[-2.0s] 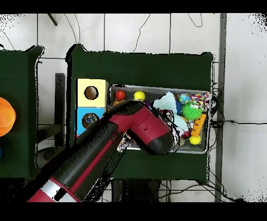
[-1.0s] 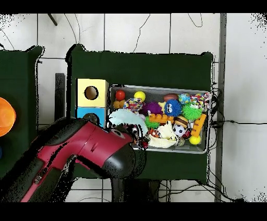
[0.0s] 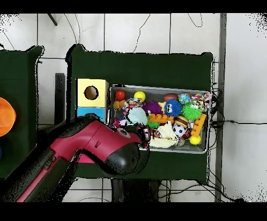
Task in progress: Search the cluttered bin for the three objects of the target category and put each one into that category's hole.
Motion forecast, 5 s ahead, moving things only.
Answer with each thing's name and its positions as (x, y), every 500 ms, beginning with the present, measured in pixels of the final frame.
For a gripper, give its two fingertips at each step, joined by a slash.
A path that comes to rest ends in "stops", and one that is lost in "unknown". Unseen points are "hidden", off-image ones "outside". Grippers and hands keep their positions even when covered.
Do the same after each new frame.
light blue cloth: (136, 120) (141, 119) (143, 119) (145, 119) (147, 118) (148, 118) stops
gripper: (142, 123)/(142, 123) (149, 123)/(149, 123) (153, 125)/(153, 125) (159, 122)/(159, 122) (161, 121)/(161, 121) (161, 120)/(161, 120) (159, 120)/(159, 120) (151, 123)/(151, 123) (151, 123)/(151, 123) (146, 123)/(155, 124) (147, 124)/(155, 125)

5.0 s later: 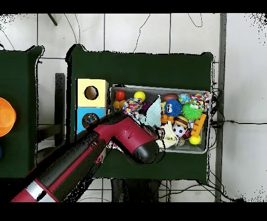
gripper: (147, 124)/(156, 124) (149, 124)/(158, 125) (164, 122)/(173, 124) (171, 122)/(180, 124) (170, 122)/(179, 123) (171, 122)/(180, 122) (171, 121)/(180, 121) (173, 119)/(182, 119) (182, 114)/(191, 114) (185, 114)/(193, 114) (184, 114)/(193, 113)

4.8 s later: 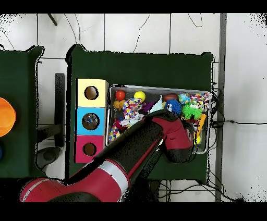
gripper: (184, 114)/(193, 114) (183, 113)/(192, 112) (182, 111)/(191, 111) (183, 113)/(192, 112) (188, 115)/(196, 114) (192, 117)/(201, 116) (197, 122)/(205, 121) (199, 124)/(208, 123) (195, 128)/(204, 128) (190, 133)/(199, 133) (193, 134)/(201, 135)

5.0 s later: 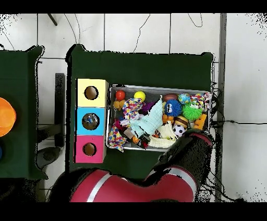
small soccer ball: (179, 131) (179, 131) (179, 131) (179, 131) (179, 131) (178, 130) (177, 130) (175, 128) (172, 125) (171, 123) (171, 121)
yellow smiley ball: hidden hidden (194, 140) (192, 141) (189, 141) (188, 142) (188, 142) (188, 142) (189, 142) stops
gripper: (193, 134)/(201, 135) (203, 137)/(211, 136) (201, 142)/(208, 140) (194, 145)/(202, 144) (188, 144)/(196, 143) (182, 142)/(189, 140) (182, 138)/(189, 136) (180, 134)/(188, 133) (178, 129)/(186, 129) (175, 126)/(183, 125) (174, 122)/(183, 122)

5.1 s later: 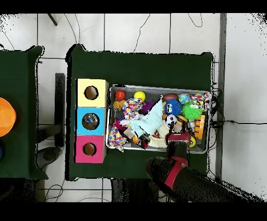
small soccer ball: (171, 121) (175, 127) stops
gripper: (174, 121)/(183, 121) (174, 123)/(183, 123) (167, 142)/(176, 142) (170, 143)/(179, 143) (179, 150)/(188, 150) (172, 156)/(181, 156) (163, 159)/(171, 159) (160, 164)/(168, 163) (160, 165)/(168, 164) (159, 164)/(167, 163) (158, 163)/(165, 161)

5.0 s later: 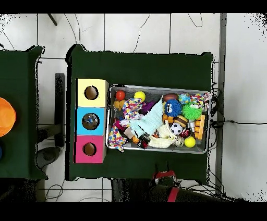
gripper: (158, 163)/(165, 161) (153, 164)/(161, 162) (150, 162)/(158, 160) (151, 160)/(158, 158) (153, 157)/(160, 155) (157, 151)/(165, 149) (157, 153)/(165, 152) (158, 151)/(166, 150) (161, 151)/(169, 149) (165, 145)/(174, 144) (161, 140)/(169, 139)

